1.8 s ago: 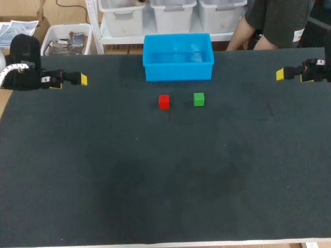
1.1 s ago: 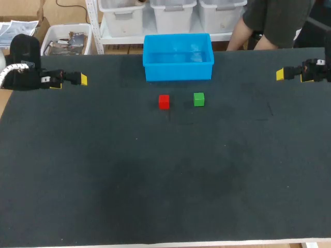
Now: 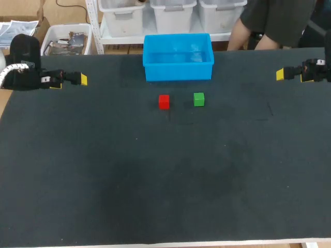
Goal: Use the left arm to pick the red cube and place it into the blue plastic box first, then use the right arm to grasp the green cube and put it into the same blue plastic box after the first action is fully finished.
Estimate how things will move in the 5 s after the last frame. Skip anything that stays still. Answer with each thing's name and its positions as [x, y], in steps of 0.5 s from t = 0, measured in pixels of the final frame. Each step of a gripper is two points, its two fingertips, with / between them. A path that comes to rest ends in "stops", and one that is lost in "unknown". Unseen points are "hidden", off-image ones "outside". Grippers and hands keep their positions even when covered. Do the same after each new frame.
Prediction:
robot's left gripper: [60, 85]/[84, 82] [59, 84]/[82, 80] [64, 74]/[89, 71] [90, 66]/[118, 63] [108, 66]/[139, 64] [121, 64]/[153, 61] [122, 63]/[154, 61] [127, 57]/[159, 55] [140, 52]/[172, 51] [142, 51]/[174, 48] [142, 48]/[174, 44]

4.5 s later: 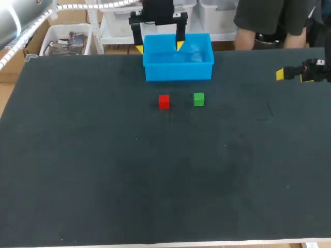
red cube: [164, 102] [164, 102] [164, 102] [164, 102] [164, 102] [164, 102] [164, 102] [164, 102] [163, 98] [161, 88] [160, 78]
robot's left gripper: [142, 51]/[174, 48] [142, 48]/[174, 44] [142, 54]/[174, 50] [145, 76]/[175, 73] [145, 91]/[174, 90] [146, 99]/[175, 99] [146, 103]/[174, 101] [146, 106]/[174, 105] [156, 106]/[165, 106] [156, 99]/[166, 99] [154, 81]/[164, 80]

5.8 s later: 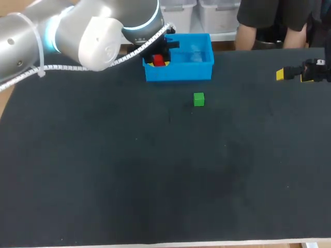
red cube: [159, 60] [161, 46] [163, 34] [163, 32] [170, 47] [172, 52] stops
robot's left gripper: [154, 65]/[163, 64] [156, 50]/[165, 49] [159, 37]/[168, 37] [160, 34]/[169, 33] [158, 38]/[172, 35] [153, 40]/[178, 36] [152, 42]/[178, 39] [144, 49]/[171, 49] [136, 65]/[160, 71] [131, 74]/[151, 86] [125, 79]/[140, 93]

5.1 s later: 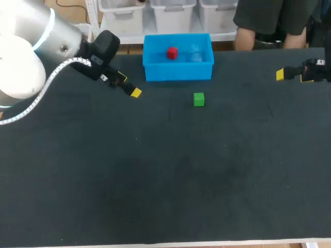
robot's right gripper: [279, 78]/[302, 79] [279, 78]/[302, 79] [279, 78]/[302, 79] [276, 82]/[299, 83] [264, 76]/[288, 75] [233, 60]/[259, 59] [203, 54]/[230, 55] [192, 57]/[221, 57] [188, 61]/[218, 59] [185, 60]/[216, 58] [181, 55]/[212, 55]

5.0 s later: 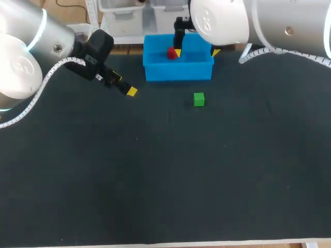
robot's right gripper: [181, 55]/[212, 55] [183, 56]/[214, 57] [189, 70]/[219, 70] [184, 75]/[214, 73] [185, 80]/[214, 78] [188, 88]/[217, 84] [187, 96]/[215, 93] [188, 99]/[216, 96] [189, 99]/[216, 97] [188, 100]/[215, 99] [193, 101]/[208, 100]

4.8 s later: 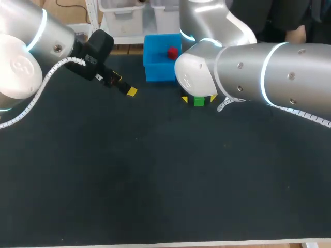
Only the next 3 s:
green cube: [199, 99] [200, 99] [203, 87] [205, 65] [206, 51] [205, 42] [204, 33]
robot's right gripper: [189, 101]/[212, 100] [196, 101]/[206, 100] [200, 89]/[210, 88] [200, 64]/[210, 63] [204, 47]/[214, 46] [203, 36]/[213, 35] [199, 31]/[208, 29]

